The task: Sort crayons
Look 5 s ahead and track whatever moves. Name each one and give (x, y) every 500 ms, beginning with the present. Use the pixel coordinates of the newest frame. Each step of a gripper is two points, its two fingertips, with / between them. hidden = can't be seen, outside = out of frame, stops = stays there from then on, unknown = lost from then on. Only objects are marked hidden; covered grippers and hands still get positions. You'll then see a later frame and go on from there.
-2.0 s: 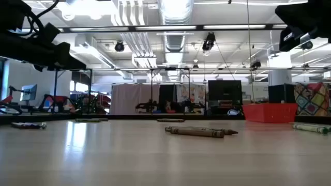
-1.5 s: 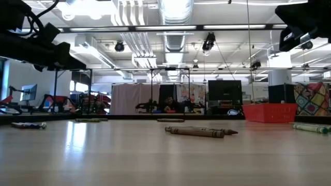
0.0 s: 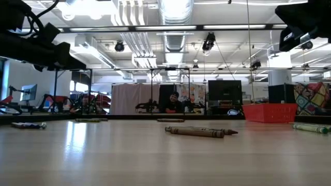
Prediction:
robot's right gripper: (273, 19)/(273, 19) (273, 19)/(273, 19) (273, 19)/(273, 19) (273, 19)/(273, 19) (273, 19)/(273, 19) (269, 21)/(269, 21) (263, 38)/(263, 38) (264, 70)/(264, 71) (254, 76)/(254, 76) (266, 92)/(270, 93) (312, 116)/(315, 115)

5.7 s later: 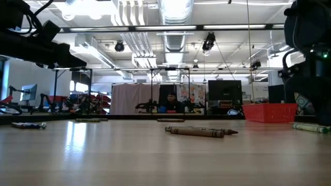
green crayon: (310, 128) (310, 128) (310, 128) (310, 128) (310, 128) (309, 128) (305, 128) (301, 128) (299, 128) (302, 128) (298, 128)
blue crayon: (315, 128) (315, 128) (315, 128) (315, 128) (315, 128) (314, 128) (311, 128) (307, 128) stops
gray crayon: (315, 126) (315, 126) (315, 126) (315, 126) (315, 126) (315, 126) (315, 126) (315, 126) (316, 126) (318, 126) (286, 114)
robot's left gripper: (84, 64)/(86, 64) (84, 64)/(87, 63) (85, 65)/(87, 63) (86, 66)/(88, 65) (87, 69)/(89, 68) (87, 73)/(90, 72) (89, 76)/(91, 75) (89, 76)/(91, 75) (89, 76)/(91, 75) (89, 77)/(91, 76) (92, 72)/(94, 71)
robot's right gripper: outside outside (289, 96)/(289, 96) (267, 84)/(267, 84) (264, 93)/(270, 91) (275, 95)/(282, 95) (302, 112)/(310, 112) (317, 129)/(324, 127) (311, 111)/(318, 111) (330, 132)/outside (299, 117)/(299, 117)

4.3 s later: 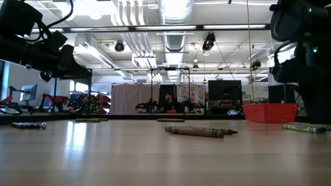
green crayon: (302, 128) (302, 128) (293, 128) (283, 129) (285, 128) stops
gray crayon: (317, 126) (320, 126) (236, 96) (151, 66) (137, 58) (124, 51) (112, 50) (104, 58) hidden hidden hidden
robot's left gripper: (89, 77)/(91, 76) (90, 75)/(92, 74) (96, 65)/(98, 63) (102, 40)/(101, 34) (104, 41)/(98, 31) (116, 37)/(112, 28) (122, 32)/(121, 31) (108, 50)/(108, 50) outside outside (37, 49)/(17, 37)
robot's right gripper: (320, 123)/(326, 122) (330, 130)/(330, 130) (224, 83)/(224, 84) (149, 66)/(149, 66) (121, 50)/(121, 50) (115, 41)/(115, 41) (116, 46)/(116, 47) (122, 48)/(126, 51) (141, 57)/(145, 59) (152, 68)/(157, 69) (186, 89)/(191, 86)

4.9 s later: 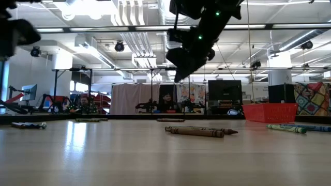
robot's left gripper: (15, 52)/outside (93, 48)/(80, 39) (116, 65)/(116, 69) (127, 80)/(126, 81) (123, 88)/(122, 88) (124, 87)/(122, 88) (119, 72)/(117, 70) (112, 74)/(111, 72) stops
robot's right gripper: (178, 83)/(183, 80) (242, 76)/(243, 74) (275, 74)/(276, 73) (294, 111)/(297, 108) (304, 129)/(307, 127) (308, 128)/(308, 128) outside outside outside outside (276, 109)/(284, 110)

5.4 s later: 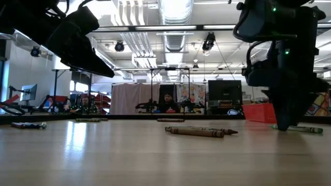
green crayon: (297, 129) (273, 126) (261, 118) (257, 107) (253, 96) hidden hidden hidden hidden hidden hidden
robot's left gripper: (113, 75)/(112, 74) (112, 75)/(112, 73) (119, 59)/(116, 56) (120, 58)/(117, 54) (119, 60)/(116, 57) (118, 62)/(115, 59) (118, 66)/(116, 64) (122, 86)/(121, 85) (131, 89)/(129, 86) (136, 75)/(135, 72) (126, 48)/(124, 43)
robot's right gripper: (290, 135)/(296, 134) (272, 129)/(272, 129) (224, 105)/(224, 105) (201, 87)/(201, 87) (251, 95)/(251, 94) (258, 98)/(260, 97) (247, 99)/(251, 97) (221, 106)/(224, 107) (197, 106)/(200, 107) (197, 123)/(200, 123) (197, 124)/(200, 124)

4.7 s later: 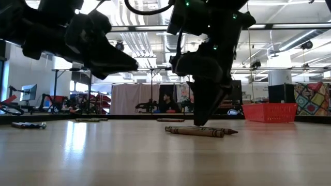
brown crayon: (212, 131) (213, 130) (220, 129) hidden hidden hidden hidden hidden hidden hidden hidden
robot's left gripper: (136, 66)/(135, 62) (117, 45)/(114, 39) (115, 44)/(112, 39) (115, 45)/(112, 40) (115, 45)/(112, 40) (120, 38)/(118, 32) (124, 39)/(121, 34) (128, 45)/(126, 39) (128, 45)/(125, 39) (130, 42)/(127, 37) (129, 50)/(127, 45)
robot's right gripper: (199, 124)/(202, 124) (197, 125)/(200, 125) (211, 136)/(213, 136) (237, 98)/(237, 98) outside outside outside (248, 55)/(250, 60) (199, 99)/(203, 99) (186, 120)/(190, 120) (190, 127)/(193, 126)

